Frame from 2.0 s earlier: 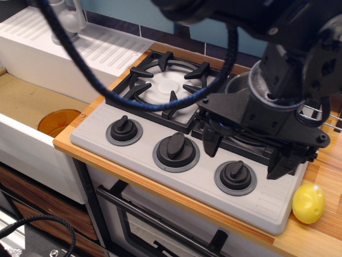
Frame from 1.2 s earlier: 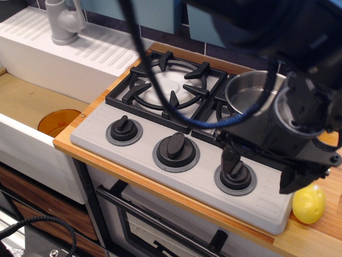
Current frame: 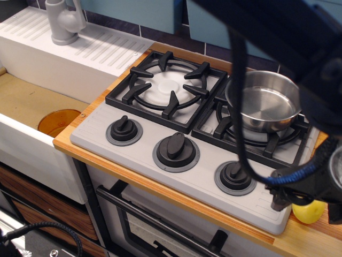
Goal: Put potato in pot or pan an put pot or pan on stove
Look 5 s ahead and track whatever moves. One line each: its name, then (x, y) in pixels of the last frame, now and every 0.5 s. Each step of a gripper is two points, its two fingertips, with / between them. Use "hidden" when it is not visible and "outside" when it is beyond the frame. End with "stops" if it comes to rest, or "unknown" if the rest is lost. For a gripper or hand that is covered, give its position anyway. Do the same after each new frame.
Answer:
yellow toy potato: (308, 203) (310, 202) (314, 198) (319, 196) (329, 199) (321, 187) (307, 157) (289, 113) (275, 82) (270, 100) (262, 102)
black two-finger gripper: (276, 209)/(331, 224) (286, 215)/(338, 229) (292, 214)/(340, 227) (299, 213)/(341, 226) (312, 214)/(341, 224) (298, 208)/(333, 218) (282, 173)/(321, 183) (264, 130)/(303, 138) (251, 99)/(287, 107) (250, 100)/(293, 108) (237, 105)/(285, 115)

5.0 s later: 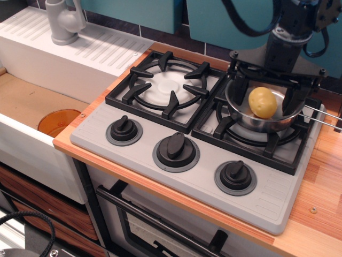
yellow toy potato: (262, 102) (267, 102) (267, 102) (264, 102) (267, 102) (267, 102) (269, 102) (276, 103) (281, 103) (285, 99) (289, 95)
steel pan with wire handle: (265, 101) (265, 101) (265, 101) (265, 101) (265, 101) (265, 101) (265, 101) (265, 101) (269, 102) (269, 95) (268, 88)
black two-finger gripper: (237, 105)/(285, 115) (239, 95)/(288, 106) (240, 88)/(290, 101) (239, 62)/(287, 74) (225, 49)/(270, 60) (214, 73)/(257, 85) (207, 95)/(249, 105) (214, 104)/(248, 113) (221, 108)/(237, 111) (223, 93)/(238, 93) (225, 78)/(239, 76)

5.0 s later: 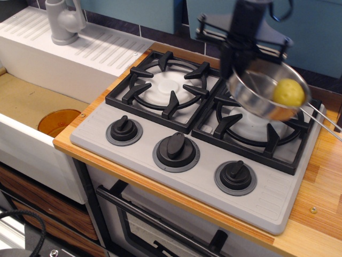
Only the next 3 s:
yellow toy potato: (289, 95) (245, 70) (205, 59) (190, 70) (176, 75) (184, 76) (186, 76)
steel pan with wire handle: (268, 88) (226, 64) (187, 55) (177, 65) (177, 73) stops
black two-finger gripper: (225, 78)/(239, 76) (186, 56)/(197, 56) (150, 48)/(159, 50) (140, 61)/(150, 64) (136, 77)/(153, 81) (126, 60)/(160, 68) (136, 45)/(175, 54)

